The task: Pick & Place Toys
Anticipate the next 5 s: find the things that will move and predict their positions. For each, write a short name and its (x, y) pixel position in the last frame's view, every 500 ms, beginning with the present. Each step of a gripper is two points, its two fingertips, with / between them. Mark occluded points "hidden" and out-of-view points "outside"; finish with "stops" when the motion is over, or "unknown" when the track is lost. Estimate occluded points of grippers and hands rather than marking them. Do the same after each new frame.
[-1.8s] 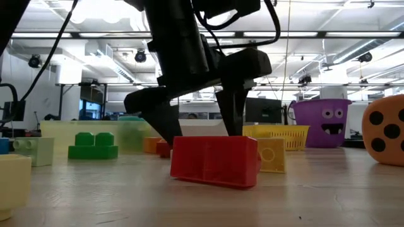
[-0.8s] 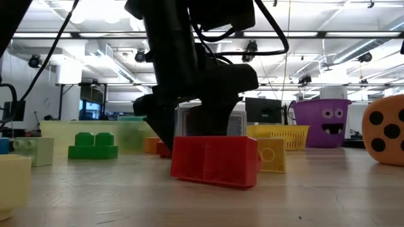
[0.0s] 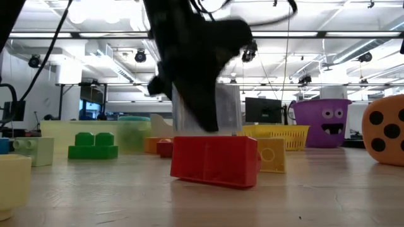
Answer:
clear plastic box: (207, 110) (205, 65) (197, 93) (192, 114) (190, 122) (189, 124) stops
robot's left gripper: (204, 129)/(208, 128) (203, 81)/(205, 81) (195, 104)/(197, 104) (191, 127)/(192, 128) (187, 136)/(188, 137) (186, 137)/(187, 138) (185, 137)/(188, 139) (185, 137)/(188, 138) (182, 134)/(188, 139) (184, 114)/(190, 117) (182, 100)/(185, 101)
robot's right gripper: outside (373, 37)/(374, 46) (356, 33)/(359, 41) (351, 30)/(354, 39) (351, 29)/(353, 38) (348, 27)/(350, 36) stops

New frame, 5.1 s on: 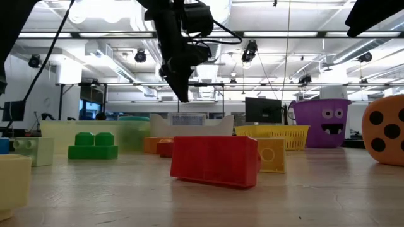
white plastic bin: (192, 134) (192, 134) (192, 134) (192, 134) (192, 134) (192, 134) (182, 133) (176, 133) stops
translucent green container: (98, 137) (98, 137) (98, 137) (98, 137) (98, 137) (98, 137) (92, 137) (89, 137) stops
small red block: (169, 149) (169, 149) (169, 149) (169, 149) (169, 149) (169, 149) (157, 151) (146, 153) (139, 155) stops
orange block: (162, 146) (162, 146) (162, 146) (162, 146) (162, 146) (162, 146) (153, 146) (147, 147) stops
robot's left gripper: (183, 101)/(184, 101) (184, 103)/(184, 103) (183, 115)/(183, 115) (185, 115)/(185, 115) (185, 119)/(185, 119) (185, 119)/(185, 119) (157, 113)/(159, 114) (150, 104)/(149, 106) (164, 116)/(160, 117) (164, 116)/(163, 116) (160, 128)/(160, 128)
robot's right gripper: (348, 26)/(350, 36) (348, 25)/(349, 35) (347, 24)/(348, 34) (347, 23)/(348, 34) (347, 23)/(347, 34) (347, 22)/(347, 33) (346, 21)/(346, 33) (346, 20)/(345, 32) stops

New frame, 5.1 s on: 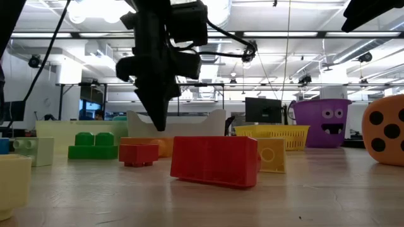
small yellow block: (270, 155) (270, 155) (270, 155) (270, 155) (270, 155) (270, 155) (269, 152) (267, 135) (263, 98) (259, 69) (257, 119)
robot's left gripper: (161, 130)/(161, 130) (178, 129)/(178, 129) (170, 116)/(170, 116) (156, 75)/(159, 62) (136, 72)/(140, 57) (135, 71)/(138, 55) (135, 71)/(138, 55) (132, 73)/(135, 57) (126, 76)/(130, 61) (121, 78)/(125, 64) (122, 78)/(124, 64)
robot's right gripper: (346, 18)/(344, 31) (346, 18)/(344, 30) outside/(320, 19) (288, 42)/(292, 61) (284, 93)/(281, 103) (266, 145)/(266, 140) (256, 169)/(260, 154) (261, 161)/(262, 157) (260, 67)/(262, 68) (258, 77)/(261, 78) (255, 121)/(259, 121)

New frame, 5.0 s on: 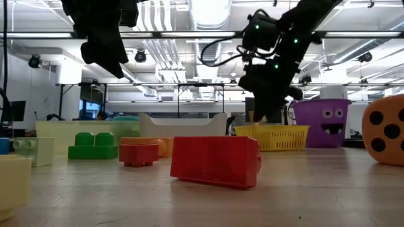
robot's left gripper: (122, 78)/(124, 64) (122, 78)/(125, 65) (122, 78)/(125, 65) (121, 78)/(124, 65) (120, 79)/(123, 66) (127, 77)/(133, 65) (133, 73)/(140, 59) (132, 73)/(139, 59) (132, 73)/(138, 59) stops
robot's right gripper: (255, 121)/(259, 121) (247, 135)/(251, 135) (247, 135)/(251, 135) (243, 130)/(249, 129) (240, 121)/(249, 122) (254, 105)/(264, 108) (338, 59)/(336, 70) outside outside outside outside

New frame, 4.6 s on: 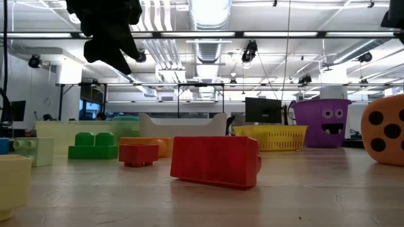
large orange die: (396, 130) (391, 127) (386, 125) (381, 122) (332, 98) (276, 82) (231, 63) (211, 53) (212, 94) (202, 111) (200, 120)
robot's left gripper: (129, 74)/(136, 60) (129, 74)/(136, 60) (129, 74)/(136, 60) (128, 75)/(134, 61) (124, 77)/(130, 63) (132, 72)/(136, 60) (141, 35)/(131, 27) (136, 31)/(123, 16) (135, 32)/(122, 17) (135, 32)/(121, 17) (131, 36)/(116, 19)
robot's right gripper: outside outside outside outside/(391, 102) (324, 78)/(316, 73) (260, 60)/(260, 57) (238, 37)/(240, 37) (221, 27)/(224, 30) (227, 67)/(228, 69) (214, 79)/(214, 80) (205, 78)/(205, 78)

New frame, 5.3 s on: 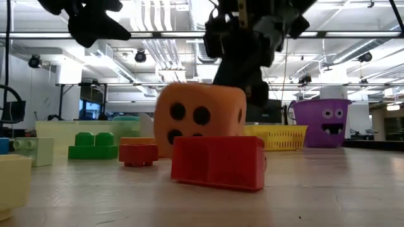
large orange die: (200, 123) (196, 126) (193, 129) (194, 130) (195, 130) (196, 131) (196, 131) (196, 130) (203, 127) (210, 128) (211, 129)
robot's left gripper: (131, 36)/(122, 10) (133, 23)/outside (132, 23)/outside (135, 35)/outside (146, 60)/(152, 20) (157, 74)/(171, 26) (168, 100)/(187, 56) (176, 121)/(197, 84) (185, 138)/(205, 100) (189, 145)/(203, 119) (189, 142)/(200, 119)
robot's right gripper: (213, 92)/(213, 92) (209, 96)/(209, 96) (204, 89)/(211, 110) (201, 77)/(210, 109) (237, 57)/(243, 82) (262, 19)/(263, 49) (262, 35)/(264, 60) (263, 32)/(264, 57) (261, 28)/(262, 54) stops

